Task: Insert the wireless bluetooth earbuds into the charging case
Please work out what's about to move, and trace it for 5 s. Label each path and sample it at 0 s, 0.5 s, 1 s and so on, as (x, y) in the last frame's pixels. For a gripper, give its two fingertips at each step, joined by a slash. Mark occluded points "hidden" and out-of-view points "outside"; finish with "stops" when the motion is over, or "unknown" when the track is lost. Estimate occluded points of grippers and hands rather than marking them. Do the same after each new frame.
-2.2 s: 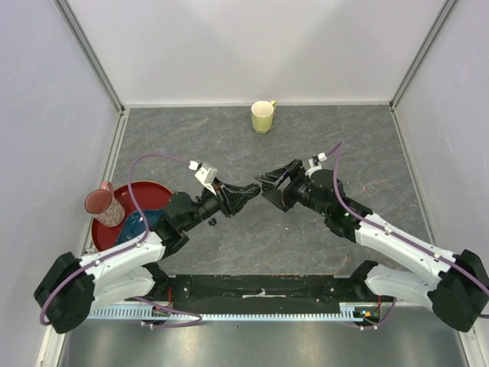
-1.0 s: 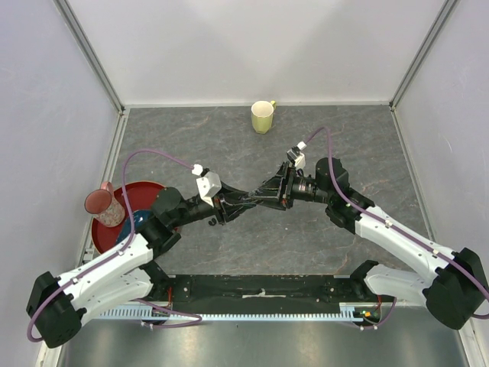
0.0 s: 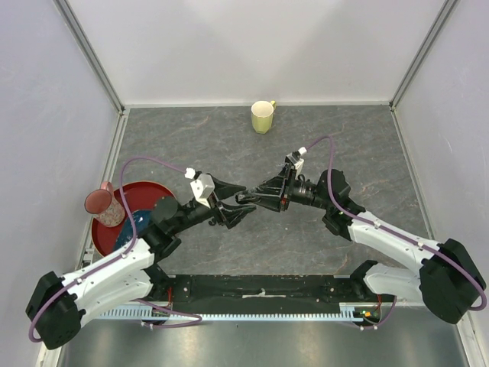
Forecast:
black charging case: (245, 197) (245, 195) (246, 192) (248, 190) (247, 192) (243, 197) (241, 199) (238, 200) (238, 201) (238, 204) (235, 206)
robot's left gripper: (247, 189)/(255, 206) (249, 185)/(255, 200) (253, 188)/(256, 197) (254, 189)/(257, 195) (253, 190)/(255, 196) (245, 197)/(247, 203) (244, 198)/(246, 204) (244, 198)/(246, 204) (245, 202)/(246, 208) (243, 204)/(245, 211) (241, 208)/(242, 215)
robot's right gripper: (249, 192)/(249, 199) (250, 190)/(249, 196) (250, 189)/(249, 196) (251, 187)/(249, 193) (253, 187)/(252, 196) (256, 180)/(263, 181) (246, 199)/(257, 192) (241, 203)/(253, 196) (241, 201)/(253, 195) (239, 196)/(251, 191) (239, 192)/(251, 188)

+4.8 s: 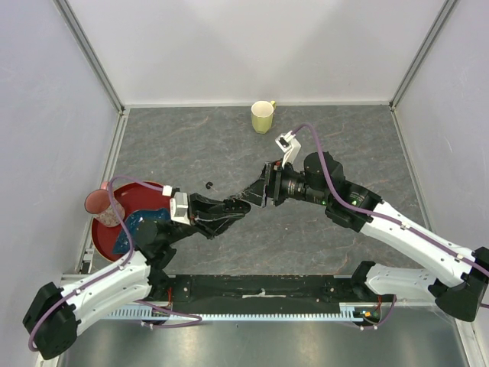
black charging case: (237, 206) (231, 208) (224, 209) (220, 208) (218, 208) (216, 207) (215, 207) (215, 206) (217, 206) (220, 205) (221, 204)
black earbud: (209, 185) (209, 185) (209, 185) (209, 185) (209, 185) (209, 185) (209, 185) (223, 192) (249, 207) (273, 227) (275, 230)
robot's left gripper: (242, 206)/(244, 213) (238, 211)/(240, 218) (228, 211)/(230, 218) (222, 210)/(224, 217) (221, 210)/(224, 217) (219, 210)/(221, 217) (218, 209)/(221, 216) (219, 209)/(221, 216) (221, 209)/(224, 215) (223, 208)/(226, 214) (225, 208)/(228, 214)
robot's right gripper: (238, 194)/(251, 189) (242, 180)/(255, 179) (248, 177)/(260, 180) (223, 177)/(234, 178) (207, 180)/(218, 179) (209, 180)/(217, 179) (210, 183)/(213, 183) (223, 190)/(225, 190) (259, 210)/(261, 210) (276, 225)/(277, 225) (278, 228)/(281, 229)

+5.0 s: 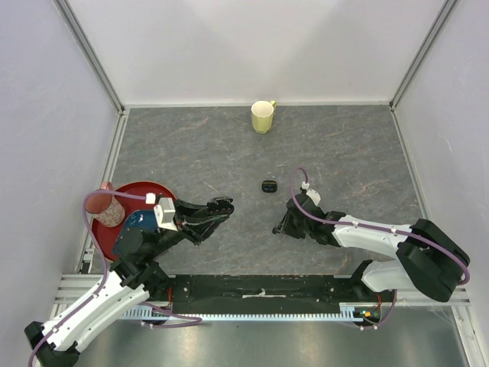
robot's right gripper: (278, 228)/(281, 229) (276, 223)/(283, 225) (275, 219)/(280, 219) (279, 226)/(283, 225) (278, 226)/(282, 225) (280, 230)/(283, 230) (276, 228)/(280, 227) (273, 228)/(277, 227) stops

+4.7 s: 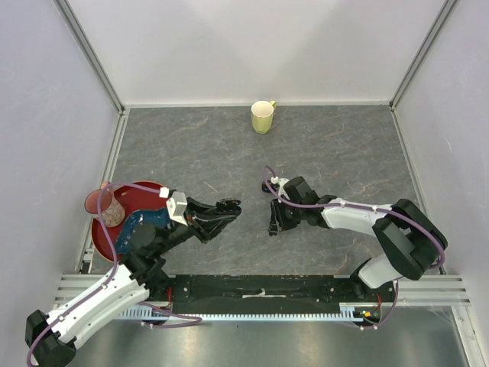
black charging case: (229, 206) (229, 206) (229, 206) (228, 207) (227, 207) (226, 206) (215, 202) stops
black earbud: (273, 232) (272, 232) (269, 235) (264, 238) (262, 241) (258, 245) (257, 246) (256, 247) (256, 245) (259, 243) (261, 240)
robot's left gripper: (233, 210)/(235, 215) (233, 210)/(236, 215) (233, 210)/(235, 215) (232, 211)/(234, 216) (231, 211)/(233, 217) (231, 211)/(233, 216) (220, 205)/(223, 210) stops
robot's right gripper: (270, 230)/(274, 228) (273, 230)/(278, 229) (271, 234)/(275, 234) (265, 242)/(269, 242) (263, 233)/(269, 233) (264, 235)/(270, 233) (254, 246)/(259, 244) (253, 246)/(258, 244) (255, 245)/(260, 242) (259, 242)/(263, 240) (262, 240)/(263, 239)

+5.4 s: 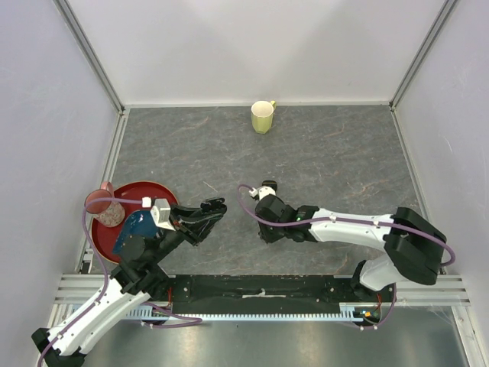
black charging case: (215, 204) (224, 212) (232, 222) (241, 229) (245, 233) (246, 234) (247, 235) (247, 235) (246, 233) (242, 229) (238, 224)
black earbud: (261, 236) (259, 204) (260, 215) (253, 226) (253, 231) hidden hidden hidden hidden hidden hidden
robot's left gripper: (219, 208)/(222, 213) (227, 216)/(230, 221) (235, 225)/(237, 231) (245, 232)/(245, 239) (249, 236)/(248, 243) (250, 237)/(249, 244) (250, 239)/(249, 245) (250, 236)/(249, 243) (249, 233)/(248, 240) (244, 226)/(244, 233) (243, 222)/(244, 229)
robot's right gripper: (263, 235)/(263, 235) (262, 206)/(262, 206) (267, 215)/(267, 215) (257, 226)/(257, 226) (251, 229)/(251, 229) (245, 231)/(245, 231) (243, 234)/(243, 234) (243, 236)/(244, 229) (243, 220)/(249, 201) (241, 220)/(250, 200) (241, 226)/(250, 207)

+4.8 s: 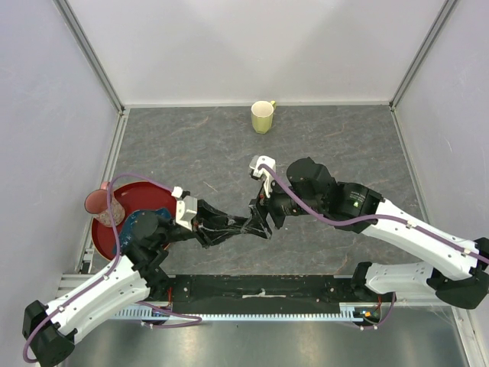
black charging case: (238, 224) (238, 224) (239, 224) (239, 223) (237, 223) (233, 222) (227, 219) (223, 218) stops
robot's left gripper: (243, 222)/(244, 229) (243, 224)/(244, 231) (243, 225)/(243, 232) (243, 227)/(243, 235) (241, 227)/(241, 234) (237, 225)/(237, 232) (231, 221)/(232, 228) (227, 220)/(228, 228) stops
robot's right gripper: (242, 229)/(251, 209) (240, 225)/(250, 206) (241, 222)/(251, 203) (242, 215)/(252, 197) (249, 196)/(261, 179) (249, 181)/(265, 174) (235, 204)/(248, 203) (213, 226)/(223, 228) (213, 223)/(220, 224) (213, 222)/(216, 223) (209, 218)/(213, 219)

